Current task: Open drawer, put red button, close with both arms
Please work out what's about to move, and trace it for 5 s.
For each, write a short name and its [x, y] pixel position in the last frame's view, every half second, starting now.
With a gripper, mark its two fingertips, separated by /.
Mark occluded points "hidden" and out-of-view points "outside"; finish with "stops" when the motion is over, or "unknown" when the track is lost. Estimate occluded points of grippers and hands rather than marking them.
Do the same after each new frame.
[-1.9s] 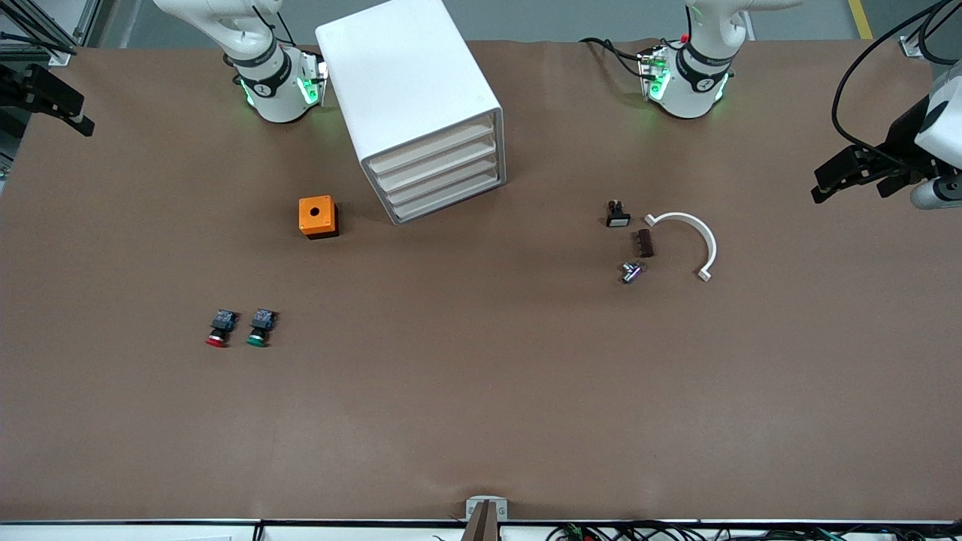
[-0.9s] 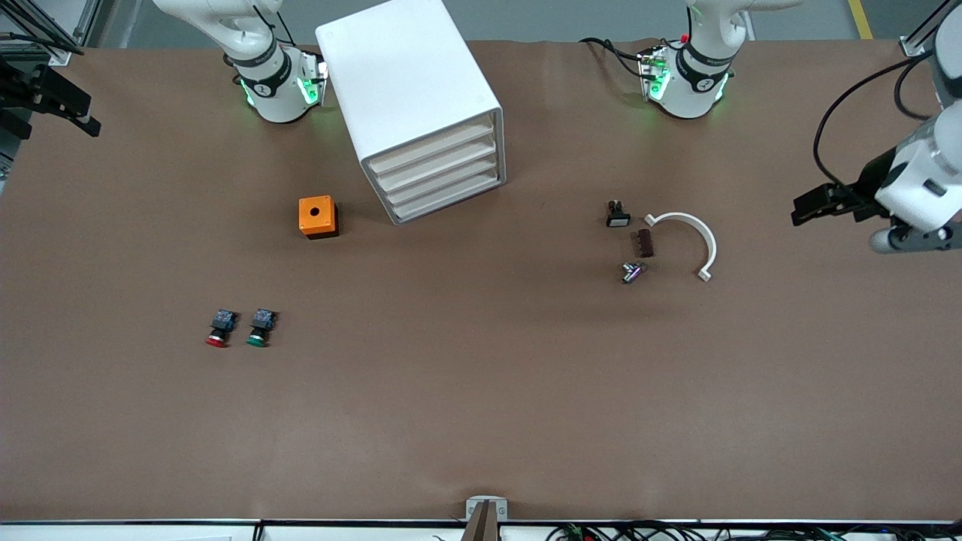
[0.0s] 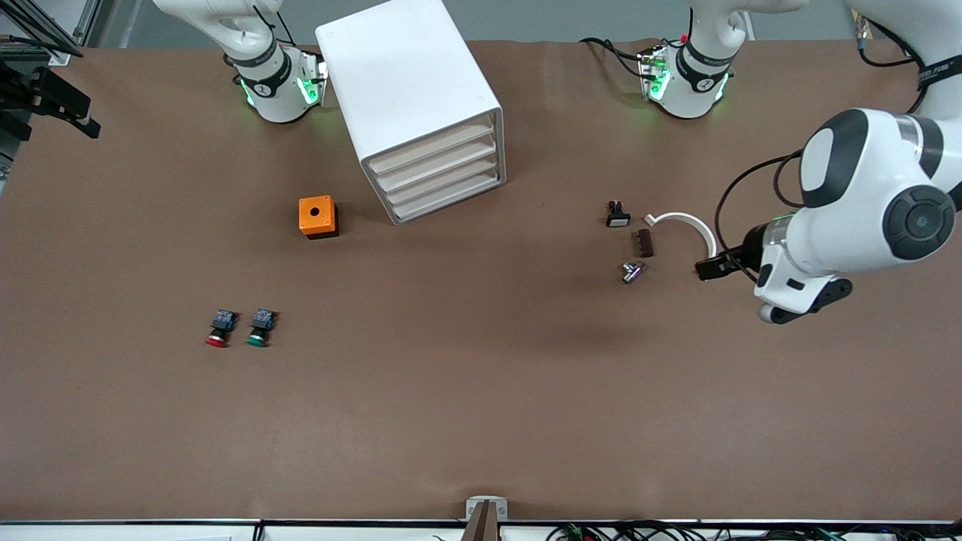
robot's left gripper: [701, 268]/[745, 248] [622, 260]/[653, 222] [562, 244]/[578, 200] [532, 221]/[540, 182] [517, 211]/[518, 177] [502, 195]/[499, 166] [488, 176]/[486, 155] [480, 163]/[478, 143] [470, 148]/[468, 134] stops
robot's right gripper: [32, 135]/[96, 133] [31, 136]/[95, 133] [43, 159]/[104, 158] [51, 216]/[108, 219] [84, 260]/[134, 267] [144, 298]/[188, 307] [176, 323]/[215, 331] [195, 321]/[230, 330] [204, 317]/[239, 327] stops

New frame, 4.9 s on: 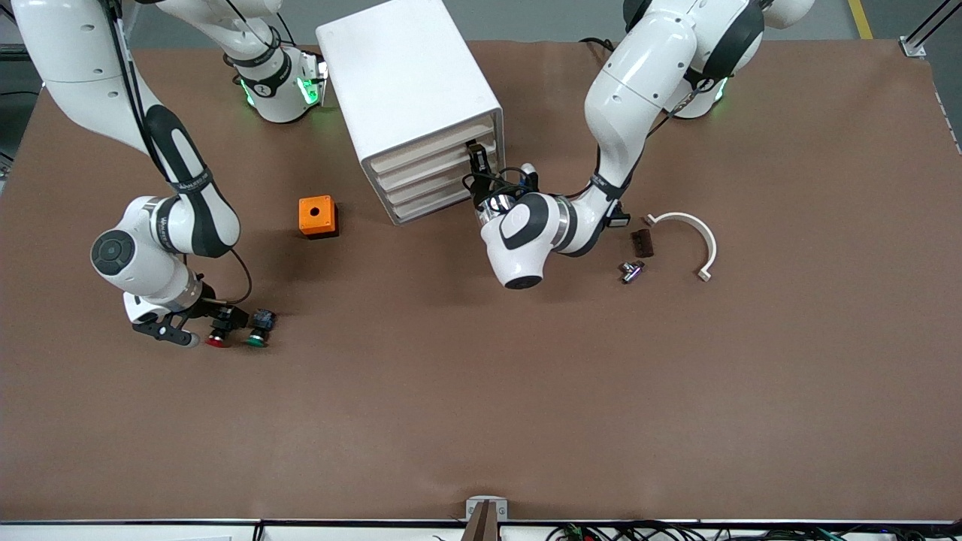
red push button: [223, 328] [223, 328] [222, 328] [221, 329] [219, 329] [216, 328] [207, 323] [201, 299] [251, 239] [312, 208] [372, 184]
white cabinet drawer: [422, 132] [427, 143] [435, 160] [443, 178] [446, 183] [448, 189] stops
robot's left gripper: [469, 141]/[468, 139] [474, 150]/[473, 148] [485, 178]/[485, 176] [491, 193]/[490, 190] [493, 203]/[493, 200] [498, 210]/[497, 206] [499, 222]/[497, 204] [500, 237]/[500, 206] [517, 254]/[525, 218] [531, 269]/[554, 232] [548, 293]/[581, 263]
robot's right gripper: [207, 314]/[242, 324] [207, 316]/[242, 326] [208, 317]/[242, 327] [208, 316]/[242, 327] [218, 317]/[239, 323] [220, 316]/[236, 320] [209, 312]/[225, 317] [200, 282]/[217, 289] [264, 214]/[281, 227] [329, 181]/[345, 194] [386, 165]/[401, 178]

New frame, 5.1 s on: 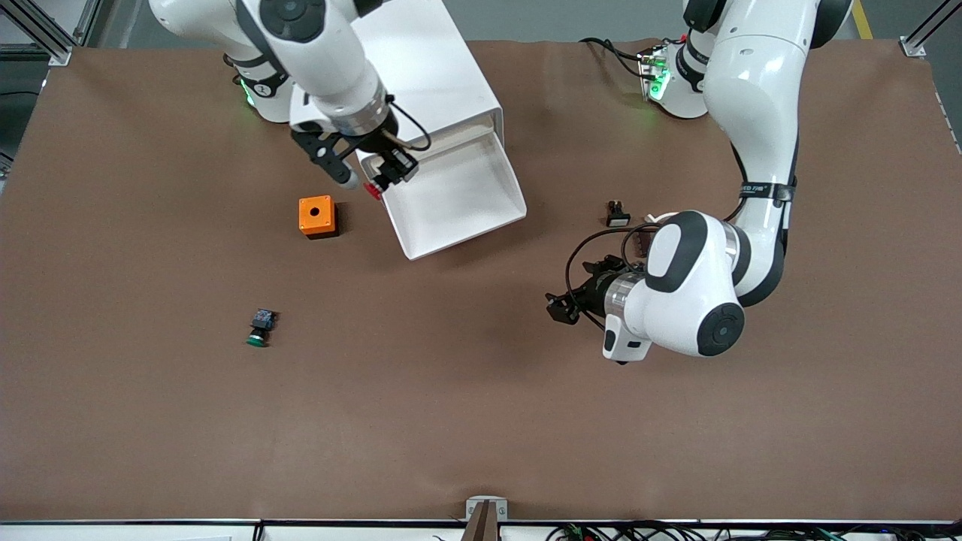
red push button: [382, 180] [429, 182] [459, 185] [464, 188] [464, 190] [464, 191] [464, 191] [464, 191] hidden hidden hidden
white cabinet drawer: [449, 192] [449, 192] [449, 192] [449, 192] [449, 192] [449, 192] [449, 192] [449, 192] [448, 188] [442, 176] [435, 158]
robot's left gripper: [549, 298]/[583, 269] [556, 319]/[591, 291] [542, 327]/[581, 305] [520, 311]/[562, 294] [506, 300]/[548, 284] [497, 291]/[539, 277] [484, 272]/[525, 260] [470, 253]/[511, 244] [464, 245]/[505, 236] [453, 232]/[494, 226] [438, 212]/[478, 208]
robot's right gripper: [396, 161]/[411, 174] [448, 163]/[461, 176] [469, 169]/[481, 182] [472, 172]/[483, 185] [471, 177]/[483, 190] [451, 168]/[484, 193] [382, 170]/[430, 187] [268, 212]/[323, 216] [128, 234]/[182, 229] [28, 202]/[87, 198] [16, 187]/[77, 183]

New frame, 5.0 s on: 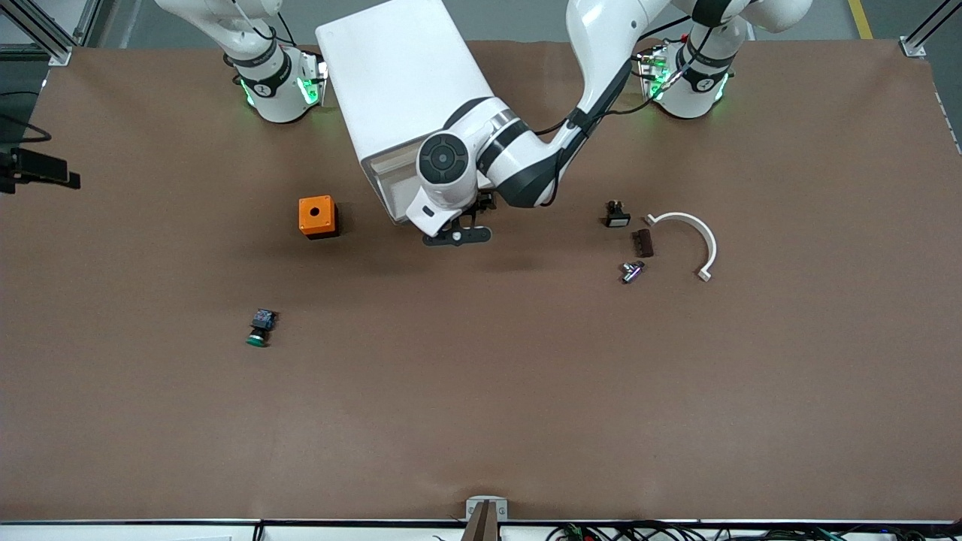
white cabinet drawer: [434, 158] [424, 137] stops
robot's left gripper: [437, 211]/[478, 208] [428, 194]/[468, 193] [425, 188]/[465, 188] [423, 184]/[463, 184] [429, 195]/[470, 194] [456, 237]/[499, 229] [511, 258]/[556, 243] [605, 281]/[647, 255] [655, 288]/[698, 264] [708, 252]/[756, 244] [765, 230]/[814, 231]
robot's right gripper: [16, 186]/[77, 182] outside/[61, 169] outside/[63, 161] [24, 158]/[88, 153] [27, 164]/[90, 159] [23, 162]/[86, 158] stops

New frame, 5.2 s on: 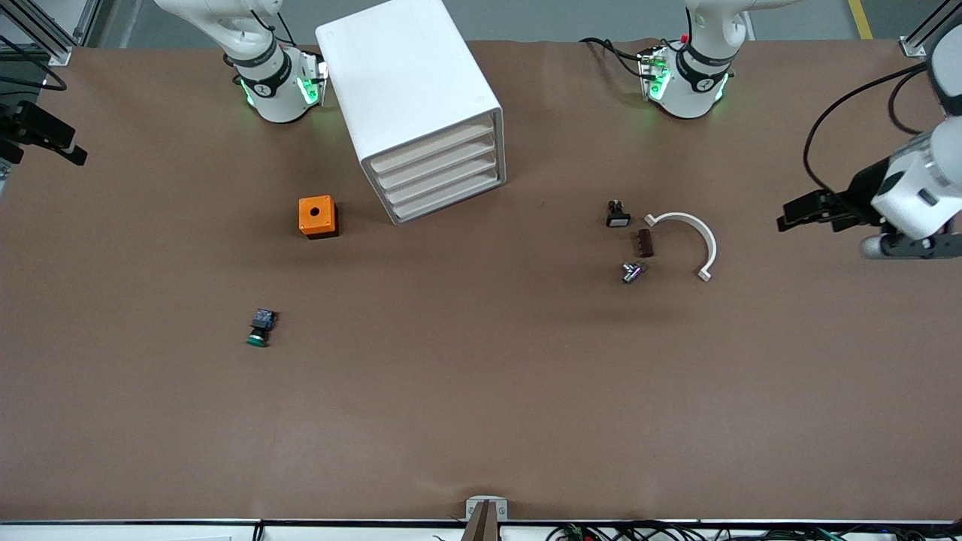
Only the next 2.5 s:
robot's left gripper: [781, 227]/[831, 227] [831, 212]/[889, 210] [826, 213]/[886, 212] [842, 212]/[903, 211] [851, 211]/[914, 210] [847, 211]/[911, 210]

